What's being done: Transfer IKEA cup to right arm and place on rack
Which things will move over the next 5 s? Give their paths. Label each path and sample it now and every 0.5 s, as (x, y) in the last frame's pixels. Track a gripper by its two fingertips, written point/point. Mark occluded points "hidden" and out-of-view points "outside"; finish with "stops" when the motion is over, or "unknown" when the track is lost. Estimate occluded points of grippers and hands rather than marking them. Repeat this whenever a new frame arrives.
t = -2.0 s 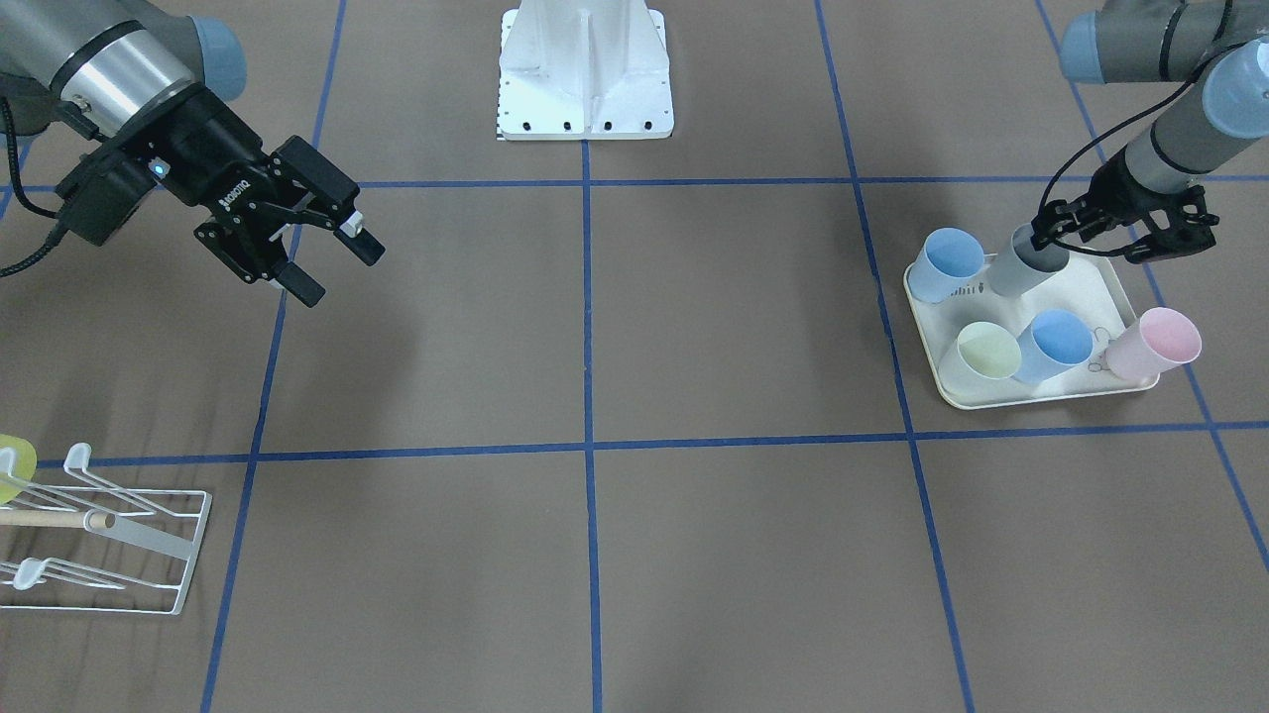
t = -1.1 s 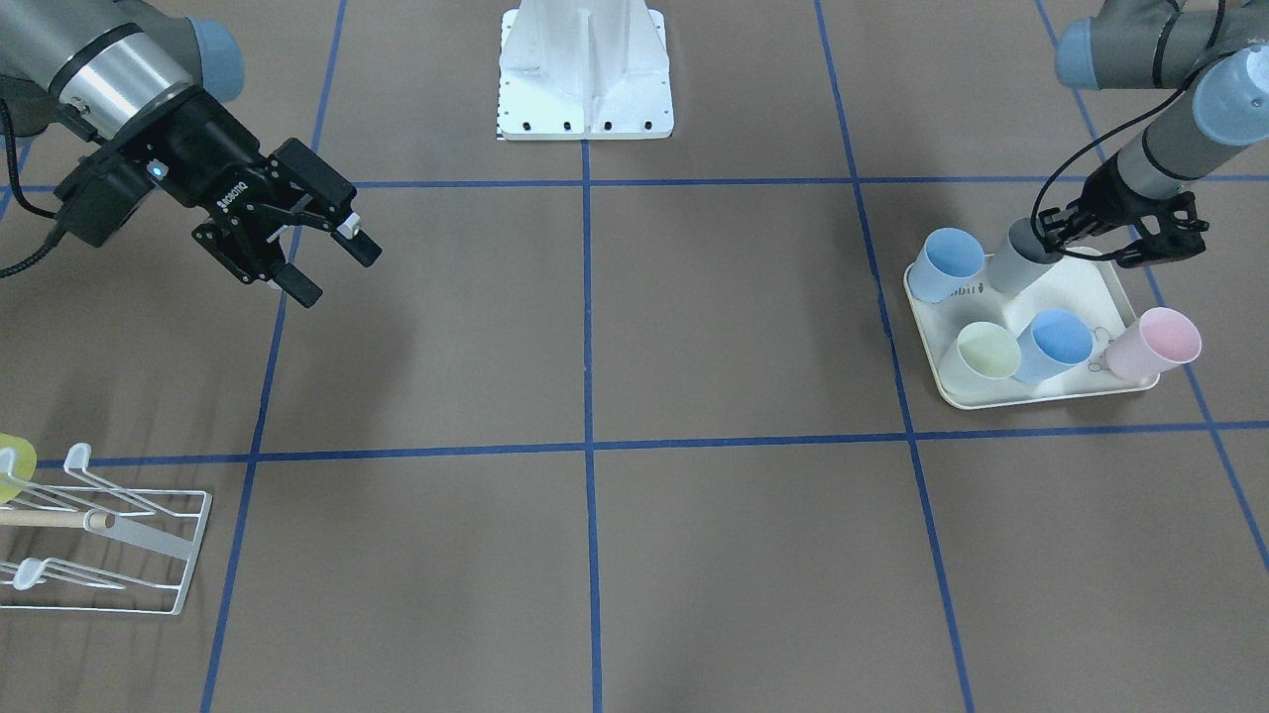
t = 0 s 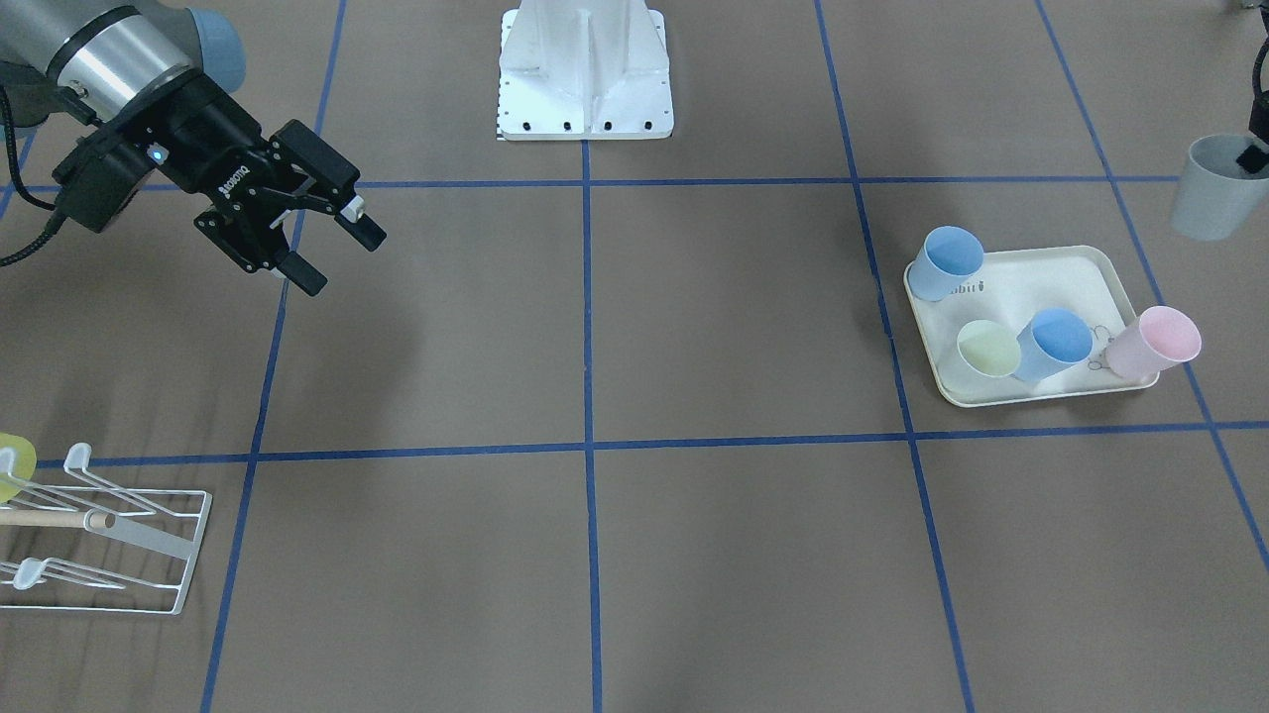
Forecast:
grey cup: (1215, 188) (1161, 227) (1034, 240) (897, 250) (849, 235) (822, 196) (759, 152) (703, 151) (648, 149) (610, 149) (588, 149)
robot's left gripper: (1250, 167)/(1248, 167) (1196, 199)/(1194, 200) (1047, 236)/(1046, 237) (881, 247)/(880, 247) (838, 216)/(839, 215) (828, 198)/(830, 197) (744, 150)/(745, 149) (671, 138)/(672, 136) (631, 149)/(632, 148) (600, 153)/(601, 152) (583, 149)/(584, 148)
robot's right gripper: (379, 247)/(324, 289) (382, 234)/(329, 278) (384, 231)/(333, 273) (394, 222)/(351, 265) (476, 198)/(440, 245) (536, 157)/(511, 212) (539, 177)/(519, 222) (539, 184)/(524, 221) (545, 180)/(530, 216) (550, 178)/(534, 214) (554, 174)/(538, 211)

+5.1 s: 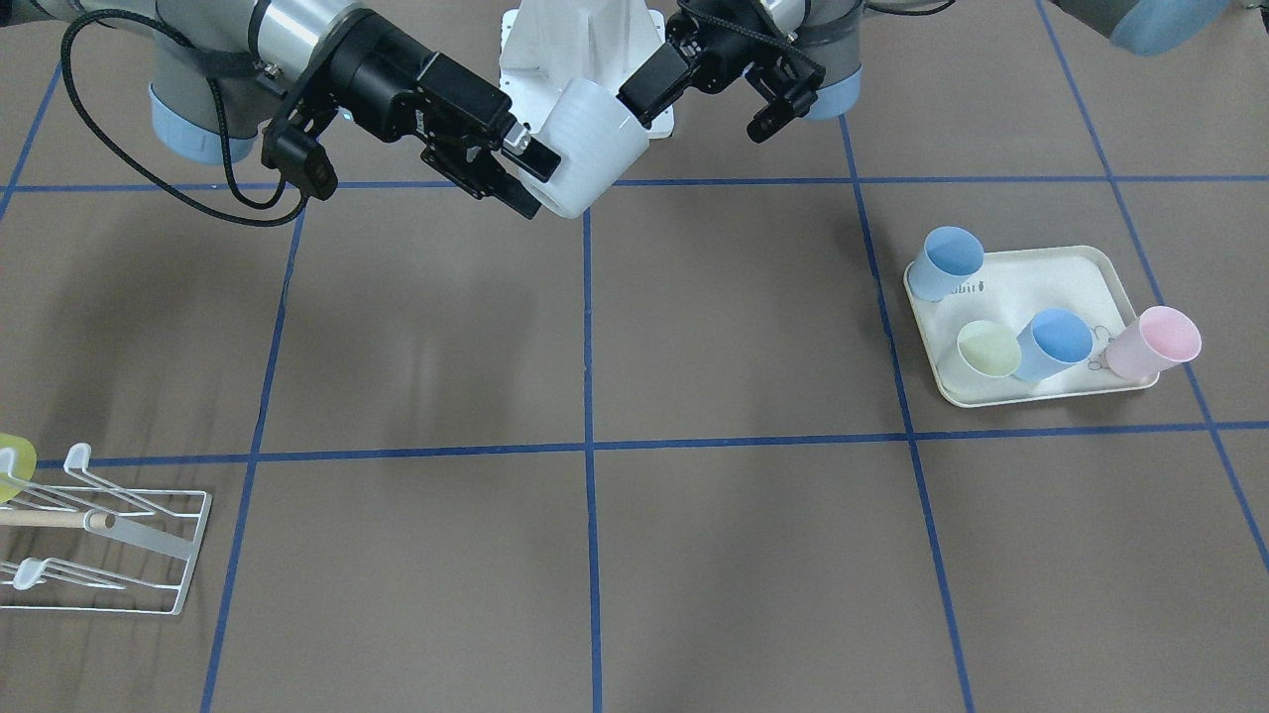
grey cup: (585, 149) (574, 151) (564, 154) (475, 215) (360, 296) (245, 377) (137, 414) (34, 428) (0, 438) (0, 447) (2, 456)
robot's left gripper: (580, 149)/(581, 147) (567, 148)/(567, 147) (556, 158)/(557, 157) (561, 162)/(569, 143) (599, 165)/(617, 131) (651, 184)/(661, 146) (747, 235)/(729, 206) (798, 246)/(759, 233) (828, 230)/(775, 224) stops
robot's right gripper: (555, 174)/(539, 211) (559, 173)/(542, 209) (563, 172)/(546, 207) (569, 180)/(555, 206) (491, 238)/(484, 263) (303, 382)/(283, 408) (30, 471)/outside outside outside outside outside

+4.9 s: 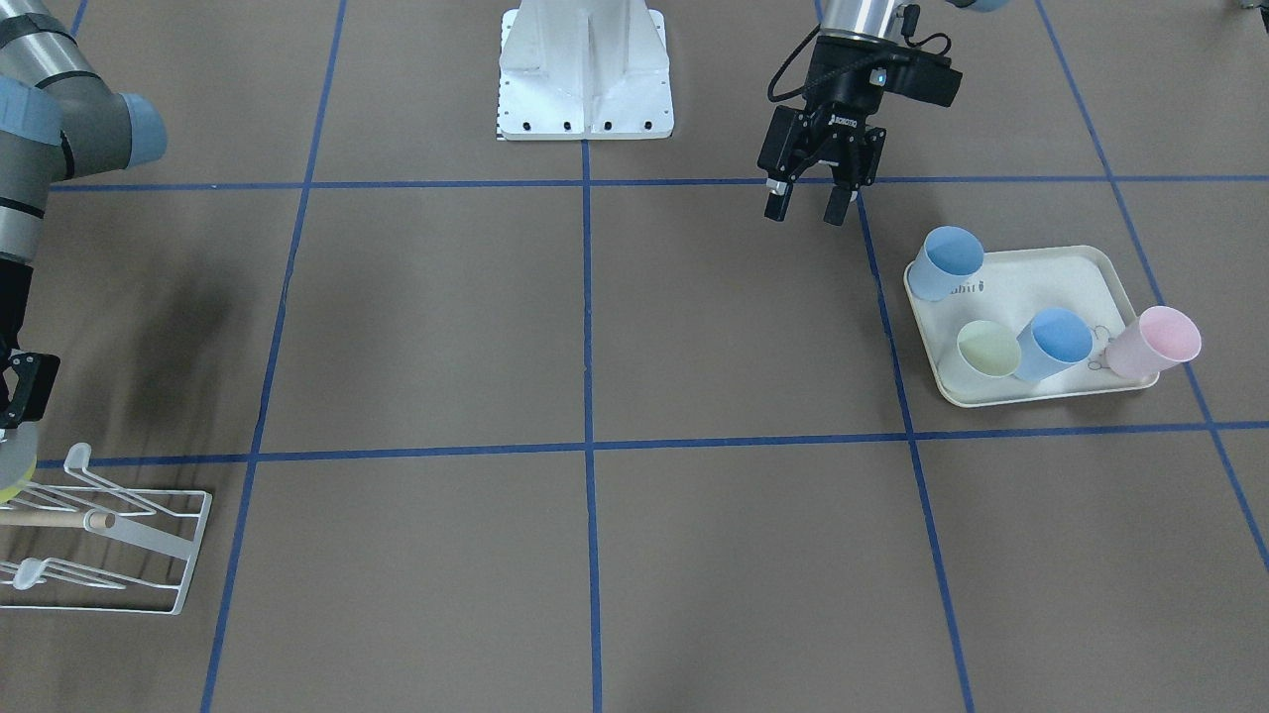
grey cup: (0, 456) (13, 461) (26, 466) (38, 471) (45, 465) stops
robot's left gripper: (830, 226)/(775, 222) (828, 226)/(774, 221) (829, 227)/(774, 223) (827, 226)/(773, 221) (832, 225)/(777, 220) (953, 219)/(888, 228) (1039, 191)/(974, 206) (1012, 219)/(955, 237) (1004, 226)/(947, 246) (997, 233)/(944, 252) (977, 244)/(938, 257)
robot's right gripper: outside outside outside (8, 476)/outside (23, 460)/outside (82, 403)/outside (218, 328)/(156, 361) (352, 281)/(313, 317) (377, 272)/(339, 308) stops

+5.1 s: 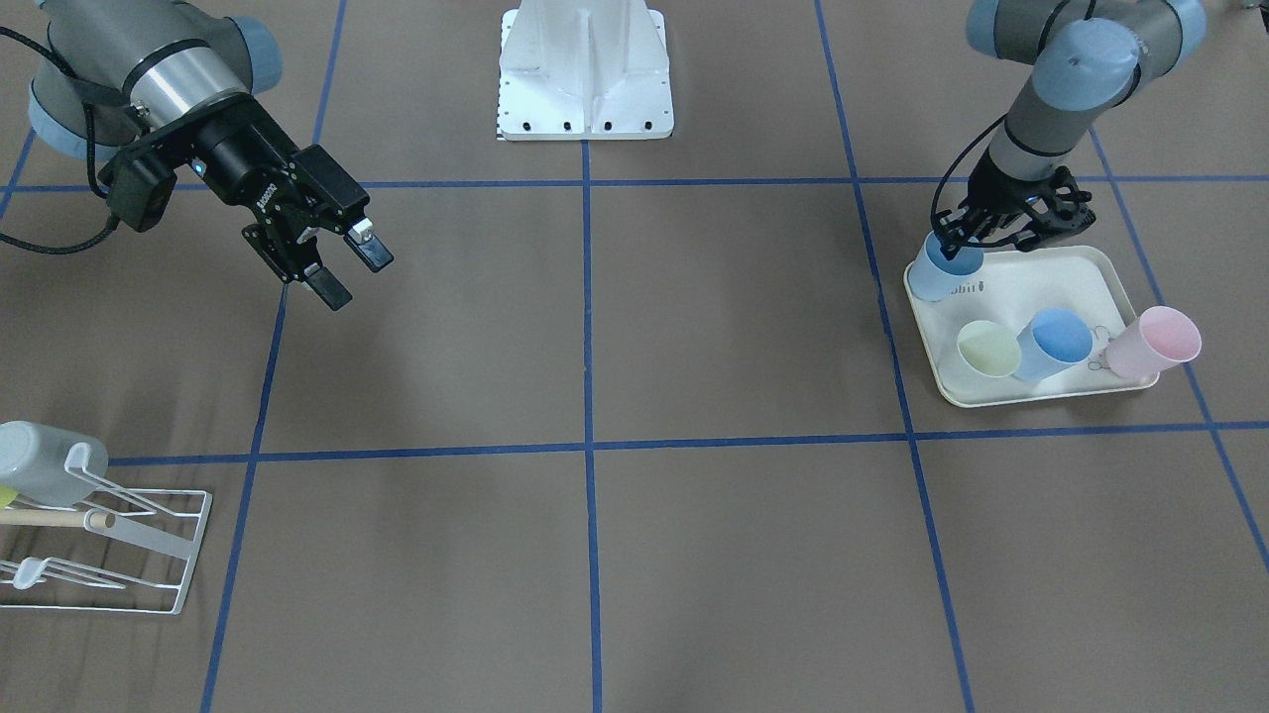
light blue cup: (946, 263) (951, 238) (953, 215) (849, 240) (756, 241) (685, 193) (615, 146) (554, 110) (523, 116) (500, 121) (483, 124)
robot's left gripper: (973, 245)/(940, 257) (963, 230)/(961, 231) (971, 206)/(969, 206) (875, 235)/(873, 235) (751, 237)/(749, 237) (662, 176)/(662, 174) (584, 136)/(584, 134) (552, 127)/(552, 126) (525, 134)/(525, 132) (494, 142)/(493, 140) (473, 144)/(472, 142)
robot's right gripper: (384, 270)/(345, 306) (385, 268)/(346, 304) (398, 257)/(361, 295) (435, 225)/(404, 268) (441, 201)/(416, 247) (436, 164)/(433, 211) (432, 144)/(439, 191) stops

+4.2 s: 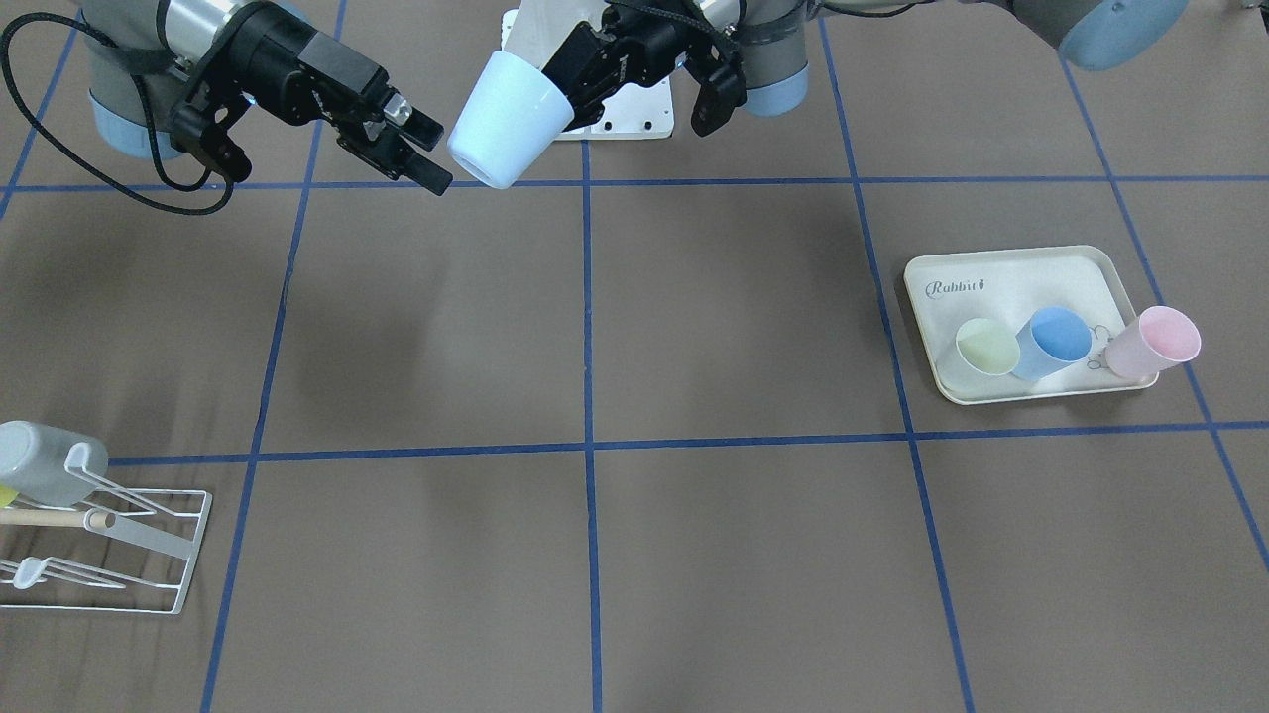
light blue cup: (510, 119) (492, 122) (475, 125) (458, 128) (455, 130) (444, 136) (424, 146) (335, 227) (233, 320) (166, 367) (100, 414)
robot's left gripper: (508, 136)/(508, 134) (486, 144)/(485, 142) (464, 144)/(463, 142) (458, 143)/(457, 142) (452, 140)/(451, 138) (455, 152)/(444, 126) (470, 157)/(453, 109) (471, 157)/(452, 107) (537, 208)/(501, 157) (642, 261)/(582, 227) (753, 254)/(679, 244)
robot's right gripper: (440, 144)/(447, 188) (441, 145)/(448, 189) (443, 145)/(449, 188) (443, 145)/(450, 188) (446, 146)/(451, 188) (462, 157)/(464, 187) (437, 167)/(445, 199) (347, 254)/(360, 283) (220, 351)/(212, 384) (64, 440)/(16, 459) (67, 465)/outside

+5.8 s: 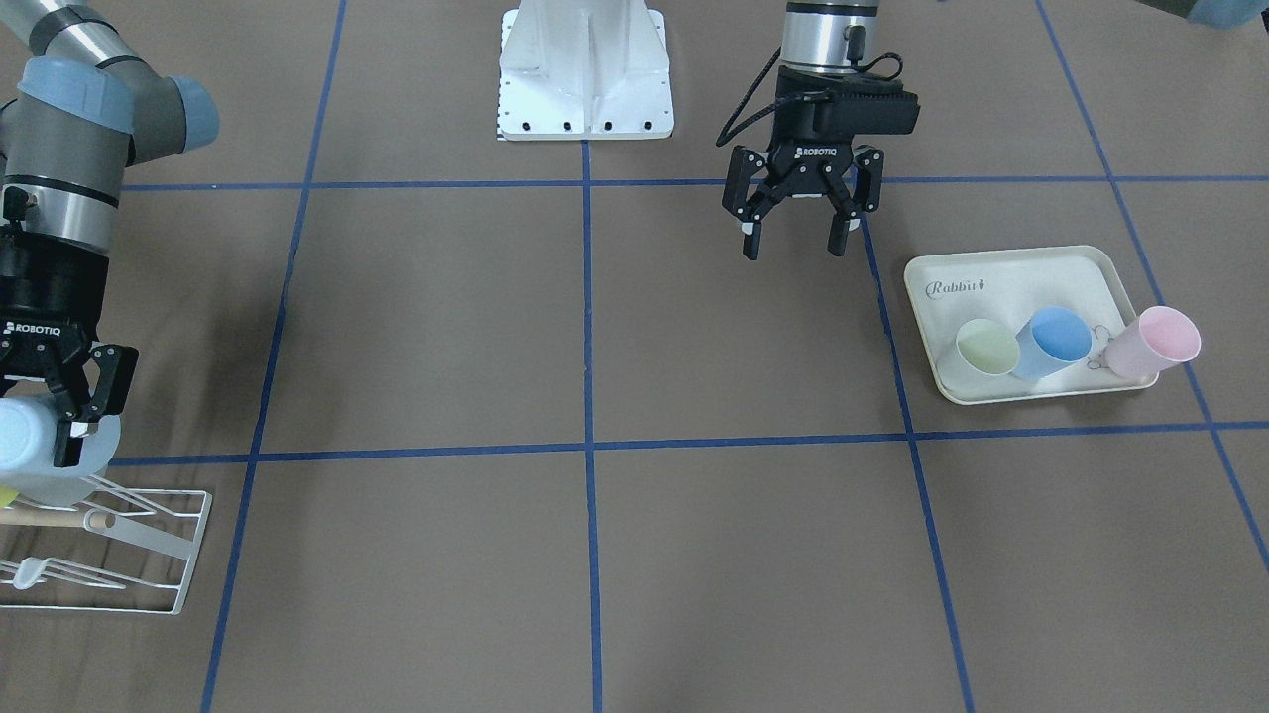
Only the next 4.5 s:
light blue cup: (50, 436) (48, 446) (65, 452) (86, 456) (106, 460) stops
robot's left gripper: (832, 256)/(753, 259) (833, 256)/(754, 260) (834, 257)/(755, 260) (839, 258)/(760, 262) (854, 255)/(776, 260) (974, 244)/(891, 251) (1158, 235)/(1072, 237) outside/(1214, 270) outside/(1233, 324) (1262, 338)/(1191, 340)
robot's right gripper: (55, 467)/outside (56, 479)/outside (58, 487)/outside (90, 484)/outside (102, 466)/outside (141, 394)/(32, 405) (261, 295)/(196, 327) (404, 227)/(363, 265) (448, 215)/(408, 253) (457, 221)/(416, 258)

